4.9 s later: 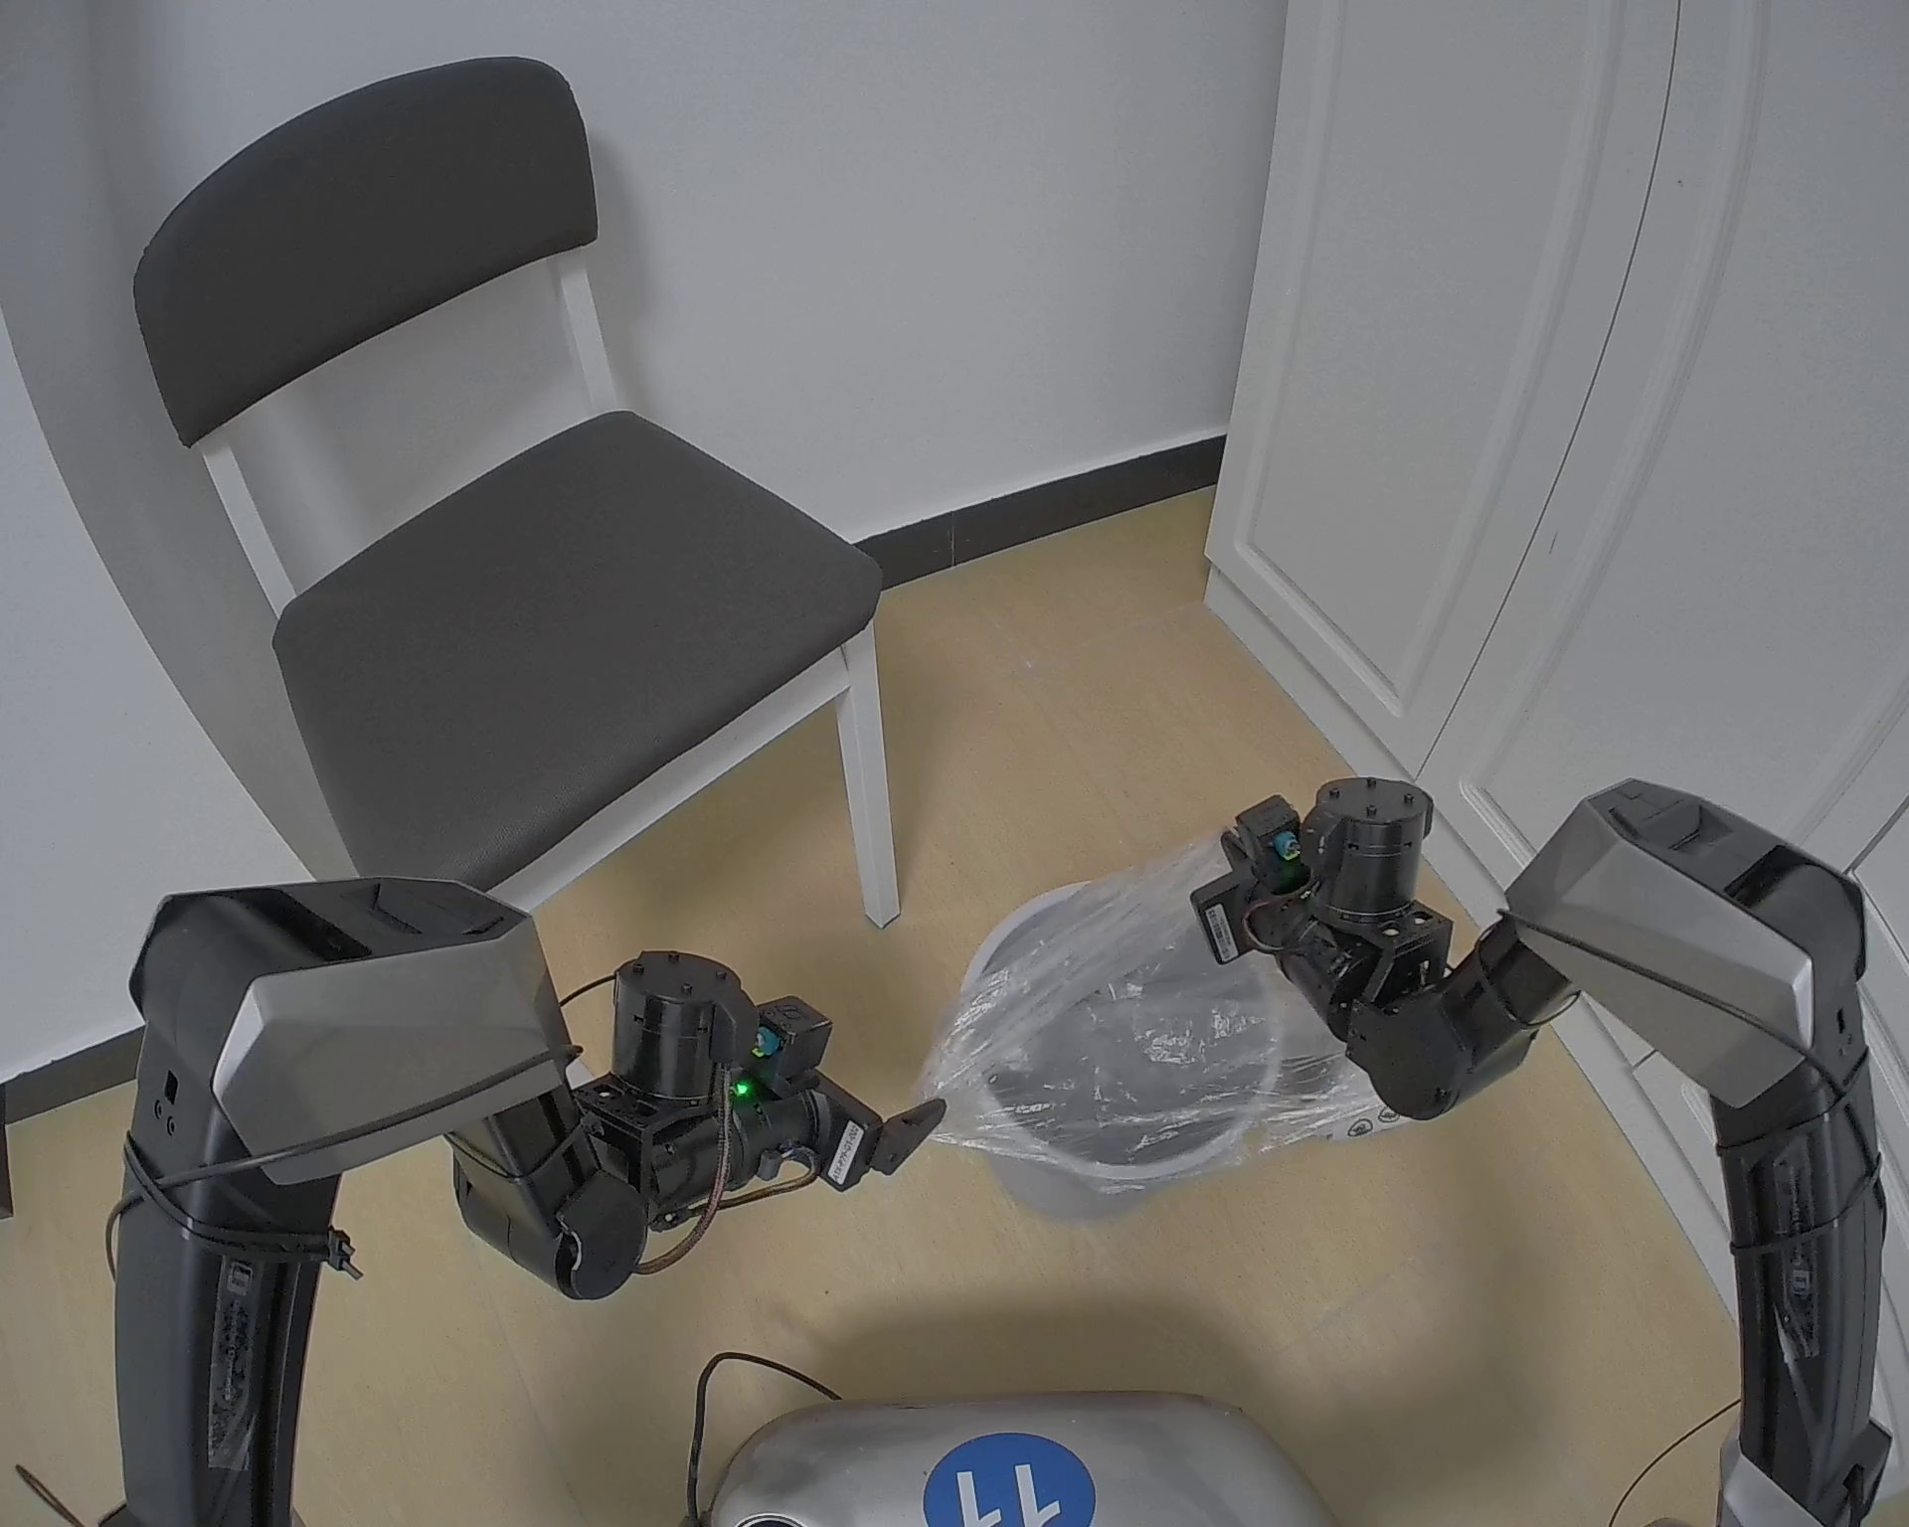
clear plastic bag: (1163, 1029) (1151, 984) (1141, 985) (1149, 1009) (1149, 1016) (1148, 1017) (1142, 1017) (1134, 1013) (1129, 1006) (1118, 999) (1114, 1002)
robot's left gripper: (822, 1025)/(935, 1104) (822, 1028)/(935, 1106) (821, 1029)/(934, 1108) (822, 1022)/(936, 1102) (848, 1014)/(967, 1101) (855, 1009)/(994, 1074) (851, 974)/(991, 1013) (802, 949)/(934, 972) (786, 913)/(916, 923) (788, 900)/(916, 900) (782, 897)/(907, 892)
robot's right gripper: (1230, 838)/(1236, 835) (1165, 755)/(1172, 753) (1112, 765)/(1119, 763) (1080, 852)/(1206, 814) (1184, 841)/(1320, 813) (1293, 947)/(1427, 916) (1326, 922)/(1450, 911) (1297, 888)/(1410, 902) (1291, 863)/(1393, 895) (1273, 851)/(1362, 896) (1276, 837)/(1360, 887)

